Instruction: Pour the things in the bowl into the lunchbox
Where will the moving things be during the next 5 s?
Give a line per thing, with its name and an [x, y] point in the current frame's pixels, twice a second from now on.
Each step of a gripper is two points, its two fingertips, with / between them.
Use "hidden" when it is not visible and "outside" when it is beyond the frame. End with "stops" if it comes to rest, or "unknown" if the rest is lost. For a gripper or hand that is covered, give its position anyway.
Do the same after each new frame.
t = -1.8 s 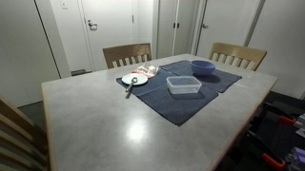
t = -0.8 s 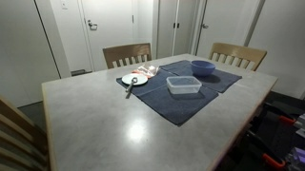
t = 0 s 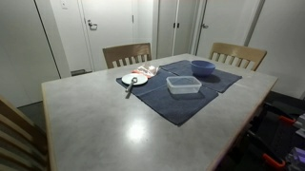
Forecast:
gripper: outside [235, 8]/[224, 10] [239, 9]/[227, 11] [239, 15]/[227, 16] [233, 27]/[220, 28] [226, 40]/[213, 39] [224, 54]/[211, 52] [225, 63]/[212, 61] [225, 69]/[212, 66] [223, 72]/[212, 70] [218, 71]/[214, 71]

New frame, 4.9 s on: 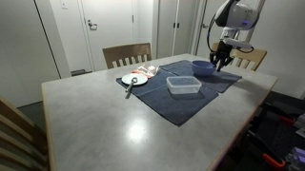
blue bowl: [204, 68] [205, 67] [203, 59] [203, 48] [201, 47] [200, 51] [201, 55] [199, 58] [193, 61] [185, 61] [183, 60]
small brown food pieces: hidden hidden hidden hidden hidden hidden hidden [198, 62] [192, 67] [184, 69] [182, 69]
gripper: [218, 72]/[213, 71] [216, 69]/[215, 69] [213, 59]/[212, 59] [216, 46]/[215, 46] [211, 45]/[210, 45] [211, 47]/[210, 47] [210, 48]/[209, 49] [207, 50]/[206, 51] [200, 53]/[200, 53] [192, 52]/[192, 52] [189, 49]/[189, 50]

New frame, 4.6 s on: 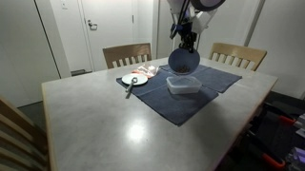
blue bowl: [184, 61] [183, 59] [183, 59] [184, 62] [186, 64] [187, 61] [189, 59] [190, 57] [189, 55] stops
small brown food pieces: [183, 69] [182, 69] [182, 69] [184, 72] [186, 73] [187, 71] [189, 69] [189, 72] [184, 80] [181, 86] [181, 88]
gripper: [191, 51]/[191, 52] [189, 49]/[189, 50] [190, 46]/[189, 47] [191, 49]/[191, 50] [192, 50]/[192, 51] [192, 45]/[192, 46] [195, 43]/[194, 44] [192, 43]/[192, 44] [188, 41]/[188, 42] [186, 37]/[186, 38] [186, 36]/[186, 37]

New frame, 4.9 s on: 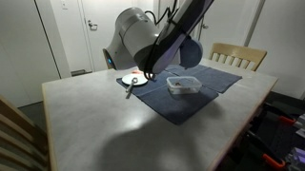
blue bowl: [188, 53] [188, 52] [188, 51] [187, 50] [189, 49] [196, 43] [208, 36] [212, 42] [215, 50] [214, 55] [205, 49]
gripper: [186, 36]/[187, 37] [185, 35]/[186, 37] [185, 35]/[185, 36] [184, 34]/[184, 35] [186, 32]/[186, 33] [196, 26]/[196, 28] [212, 22]/[212, 23] [225, 32]/[224, 32] [229, 45]/[228, 45] [230, 54]/[229, 54] [218, 53]/[217, 53]

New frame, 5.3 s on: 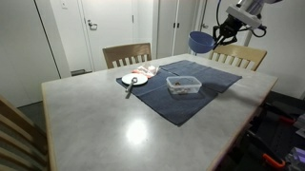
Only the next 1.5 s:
blue bowl: [202, 42] [200, 49] [205, 63] [207, 69]
gripper: [213, 49]/[213, 49] [212, 56]/[211, 55] [218, 74]/[217, 73] [219, 74]/[218, 73]

